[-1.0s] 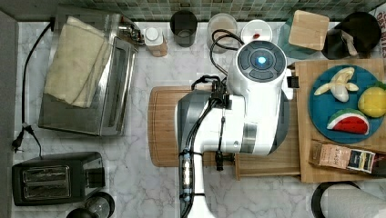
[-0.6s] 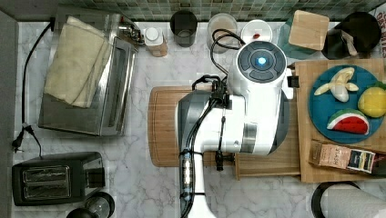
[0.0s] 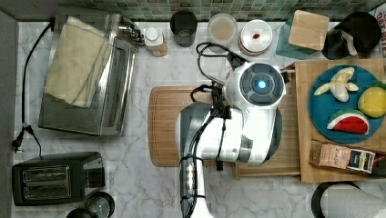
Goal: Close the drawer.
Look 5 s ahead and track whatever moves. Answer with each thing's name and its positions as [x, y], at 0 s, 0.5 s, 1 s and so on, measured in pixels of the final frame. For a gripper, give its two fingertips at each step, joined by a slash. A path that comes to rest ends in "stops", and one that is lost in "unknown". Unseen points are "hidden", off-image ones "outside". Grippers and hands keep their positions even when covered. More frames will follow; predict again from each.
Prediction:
wooden drawer with black handle: [267, 124] [267, 124] [267, 124] [267, 124] [267, 124] [267, 124] [267, 124] [270, 124] [273, 123] [290, 122] [315, 121]
small green bowl: hidden [262, 128] [262, 128] [262, 128] [262, 128] [262, 128] [262, 128] [264, 127] [267, 127] [285, 126] hidden
gripper: [233, 100]/[228, 97] [223, 119]/[218, 116] [209, 121]/[204, 119] [199, 119]/[194, 117] [202, 126]/[197, 126] [203, 134]/[198, 134] [207, 129]/[203, 129] [214, 128]/[209, 128] [218, 126]/[213, 126] [235, 126]/[230, 126] [265, 126]/[260, 126]

